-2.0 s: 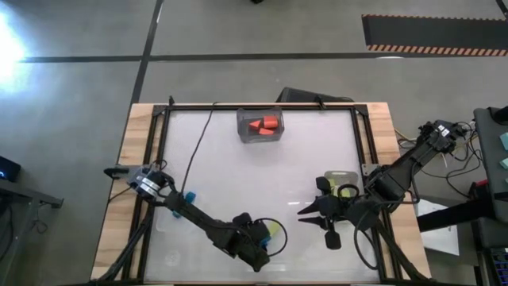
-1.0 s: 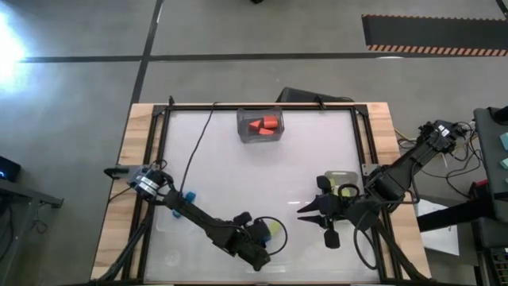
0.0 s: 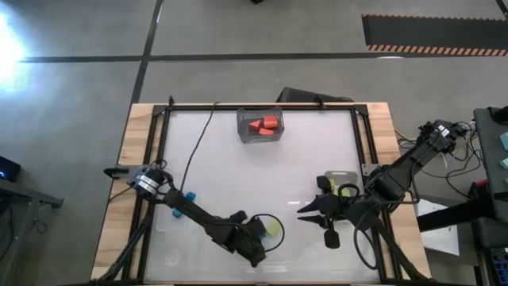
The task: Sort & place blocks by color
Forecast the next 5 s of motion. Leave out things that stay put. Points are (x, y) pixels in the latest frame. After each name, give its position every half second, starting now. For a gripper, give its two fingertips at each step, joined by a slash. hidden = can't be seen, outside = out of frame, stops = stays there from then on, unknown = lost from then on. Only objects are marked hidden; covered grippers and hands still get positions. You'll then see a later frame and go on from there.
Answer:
blue block: (260, 236) (229, 214) hidden hidden (156, 220) (160, 222) (162, 222) (165, 222) stops
robot's left gripper: (257, 235)/(260, 240) (232, 216)/(236, 221) (196, 211)/(199, 216) (158, 215)/(160, 221) (158, 221)/(161, 227) (160, 222)/(164, 227) (160, 221)/(164, 228) (159, 221)/(165, 231) (193, 212)/(195, 224) (222, 166)/(225, 179) (228, 153)/(231, 167)
robot's right gripper: (299, 218)/(298, 213) (296, 214)/(296, 209) (289, 199)/(289, 194) (283, 181)/(284, 177) (282, 179)/(283, 175) (282, 179)/(283, 175) (282, 179)/(283, 175) (282, 179)/(283, 176) (290, 195)/(291, 191) (290, 216)/(289, 209) (280, 231)/(275, 218)

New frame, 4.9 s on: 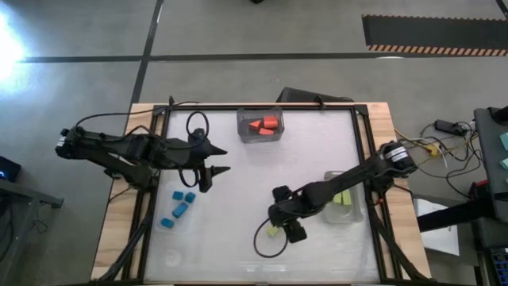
lime green block: (275, 229) (275, 229) (275, 229) hidden hidden (301, 199) hidden hidden hidden hidden hidden
robot's left gripper: (227, 154)/(230, 167) (232, 150)/(234, 164) (234, 147)/(237, 161) (236, 145)/(238, 159) (236, 145)/(239, 160) (236, 143)/(239, 157) (236, 142)/(239, 157) (235, 139)/(239, 154) (235, 138)/(239, 153) (234, 137)/(239, 152) (228, 135)/(231, 150)
robot's right gripper: (281, 227)/(276, 215) (278, 231)/(273, 220) (276, 234)/(271, 224) (275, 230)/(272, 225) (280, 217)/(280, 211) (307, 203)/(308, 197) (339, 209)/(341, 203) (347, 211)/(348, 205) (344, 213)/(345, 207) (343, 216)/(345, 207) (332, 216)/(334, 207)

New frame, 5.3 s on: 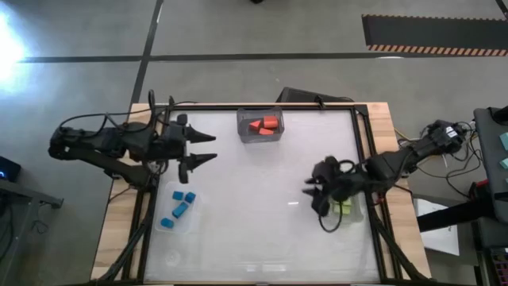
robot's left gripper: (217, 139)/(218, 153) (204, 155)/(205, 159) (195, 159)/(195, 159) (186, 153)/(186, 153) (197, 161)/(197, 161) (203, 167)/(203, 167) (205, 169)/(205, 169) (206, 170)/(206, 170) stops
robot's right gripper: (304, 193)/(306, 186) (289, 156)/(291, 148) (308, 147)/(309, 140) (323, 143)/(324, 136) (334, 146)/(335, 139) (332, 146)/(334, 139) (322, 156)/(324, 149) stops

